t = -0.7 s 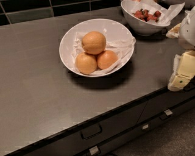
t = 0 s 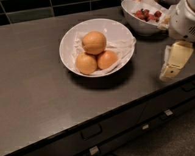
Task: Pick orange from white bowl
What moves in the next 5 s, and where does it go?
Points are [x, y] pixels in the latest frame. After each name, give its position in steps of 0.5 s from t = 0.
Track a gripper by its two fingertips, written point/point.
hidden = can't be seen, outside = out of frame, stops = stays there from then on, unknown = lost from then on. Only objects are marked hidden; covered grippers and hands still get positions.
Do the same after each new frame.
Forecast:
robot gripper: [164, 79]/[159, 27] [151, 65]/[140, 15] [141, 58]/[129, 11] [133, 55]/[122, 10] [125, 52]/[115, 9] [116, 53]/[104, 12] [108, 52]/[94, 13] [104, 54]/[91, 19] [101, 55]/[89, 24] [98, 56]/[87, 29] [98, 57]/[87, 31]

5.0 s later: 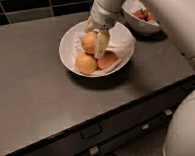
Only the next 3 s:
orange: [94, 43] [94, 43] [94, 43] [93, 43] [93, 43] [92, 40] [88, 35]
robot gripper: [98, 57]/[87, 31] [98, 58]/[87, 33] [97, 57]/[87, 34] [96, 56]/[88, 35] [95, 55]/[88, 36] [95, 53]/[87, 34] [92, 49]/[82, 27]

